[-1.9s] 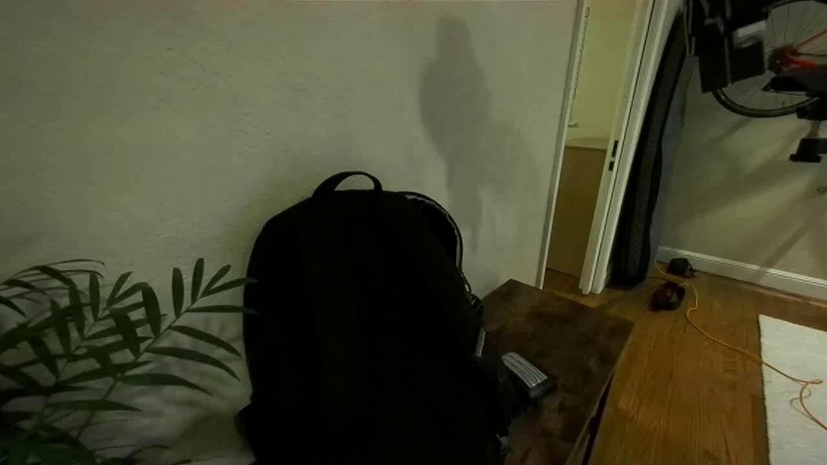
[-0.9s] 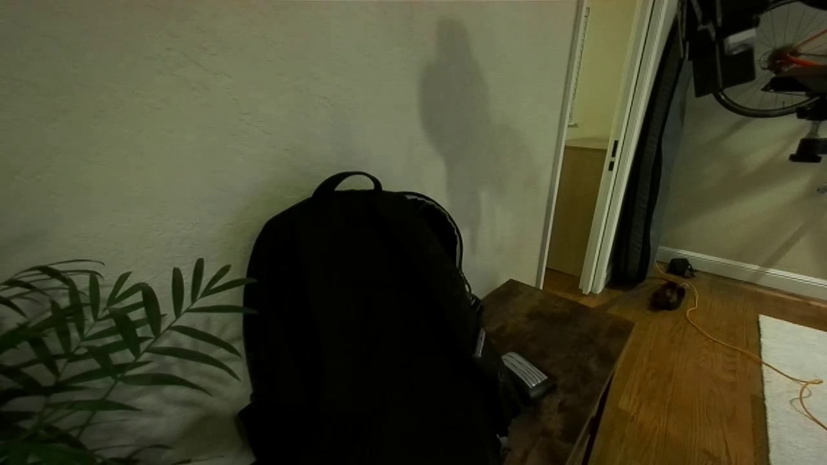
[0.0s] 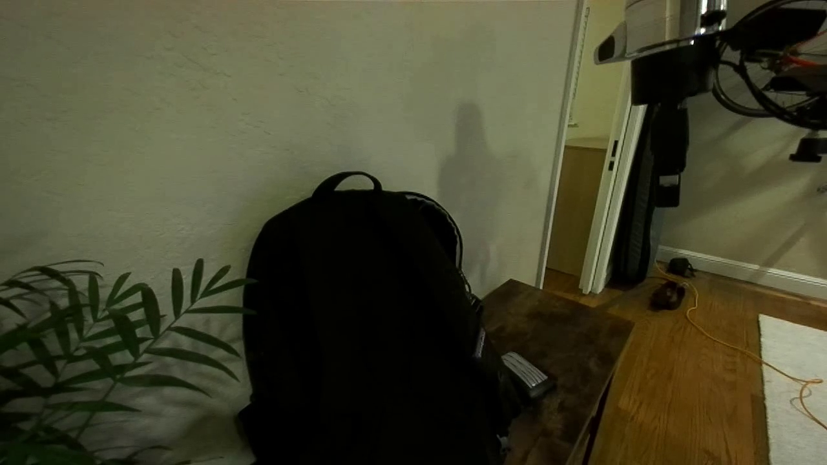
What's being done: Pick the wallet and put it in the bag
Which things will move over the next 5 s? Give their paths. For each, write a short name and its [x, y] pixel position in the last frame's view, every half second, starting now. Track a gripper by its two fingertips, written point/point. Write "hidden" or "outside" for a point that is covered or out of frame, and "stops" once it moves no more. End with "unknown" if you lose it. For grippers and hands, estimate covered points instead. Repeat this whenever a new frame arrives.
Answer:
gripper: [664, 188]/[665, 205] [660, 193]/[661, 210] [621, 242]/[617, 265] [596, 284]/[590, 311] [592, 311]/[585, 341] [591, 312]/[584, 342] [576, 335]/[562, 365] [558, 346]/[539, 376] [548, 351]/[527, 381] [547, 358]/[525, 389] [539, 360]/[518, 390]

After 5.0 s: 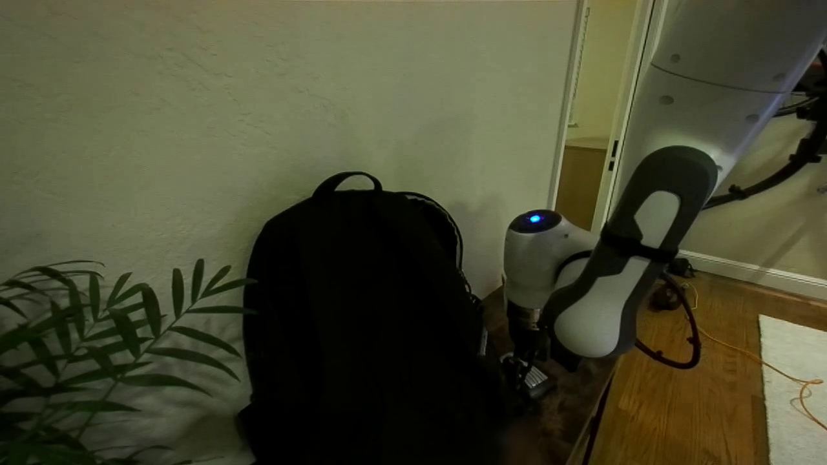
black wallet: [527, 376] [527, 376] [524, 374] [522, 370] [523, 360] [523, 351] stops
gripper: [539, 360]/[518, 390] [534, 371]/[519, 393] [525, 379]/[521, 385] [522, 378]/[521, 379] [530, 358]/[529, 359] [537, 343]/[536, 344] [533, 337]/[532, 338] [531, 344]/[530, 345] [537, 338]/[531, 343] [540, 322]/[528, 336] [531, 316]/[522, 335]

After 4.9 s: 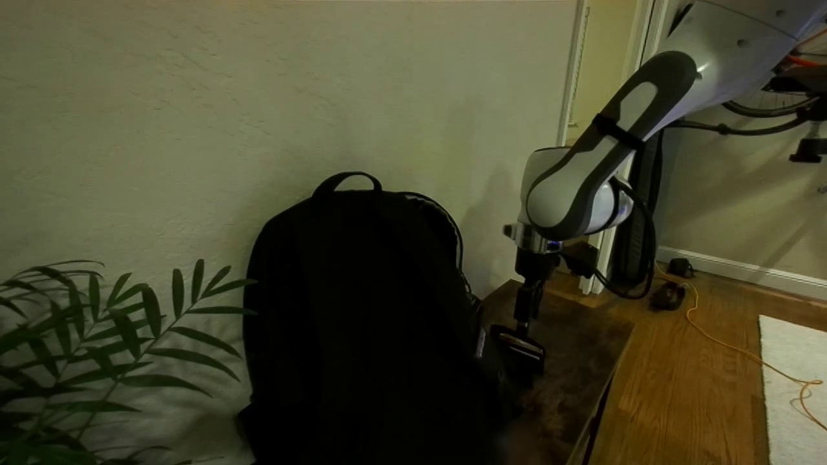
gripper: [532, 316]/[523, 335] [527, 312]/[517, 333] [531, 320]/[514, 342] [532, 320]/[518, 350] [536, 323]/[520, 352] [537, 328]/[517, 355] [532, 332]/[512, 359] [527, 338]/[507, 364] [522, 350]/[511, 363] [520, 359]/[515, 365] [529, 354]/[524, 360]

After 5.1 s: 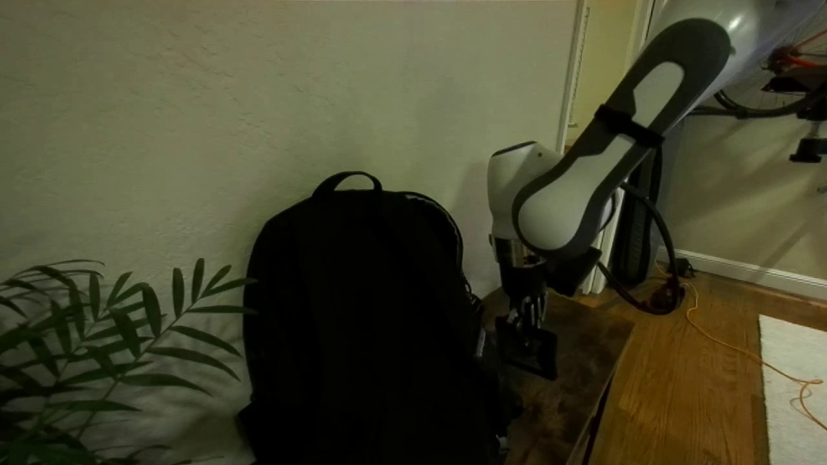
black wallet: [526, 347] [532, 316] [526, 278] [515, 252] [492, 231] [470, 220] [443, 230] [430, 240] [429, 242] [433, 246] [437, 251]
gripper: [531, 346]/[527, 352] [537, 316]/[533, 322] [531, 277]/[527, 283] [520, 251]/[517, 256] [494, 228]/[491, 234] [473, 219]/[470, 225] [440, 223]/[437, 229] [420, 227]/[416, 236] [423, 212]/[412, 234] [431, 216]/[417, 241] [458, 254]/[452, 267]

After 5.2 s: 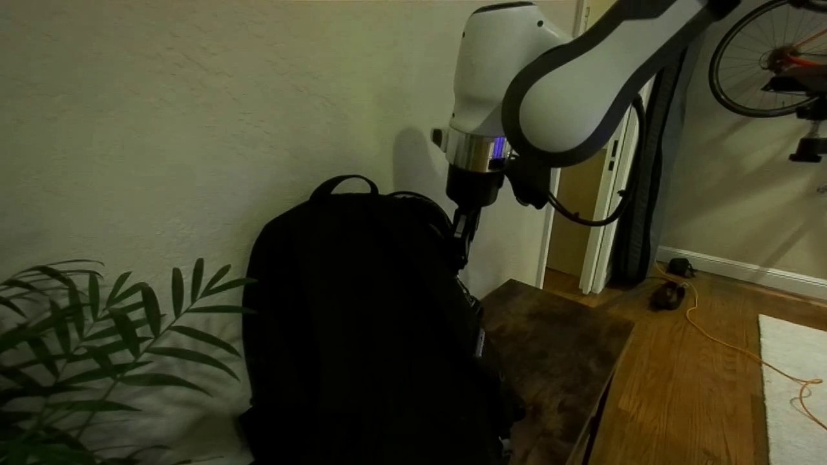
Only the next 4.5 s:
black wallet: [438, 253] [427, 256] [420, 257] [413, 261] [410, 267] hidden hidden hidden hidden hidden
black backpack: [371, 340] [363, 340] [360, 340] [356, 342] stops
gripper: [461, 259]/[458, 266] [448, 260]/[446, 264] [435, 251]/[434, 255] [426, 258]/[425, 263] [423, 258]/[417, 273] [433, 238]/[422, 268] [466, 224]/[455, 254] [502, 237]/[493, 264] [536, 256]/[528, 282] [538, 257]/[530, 283]

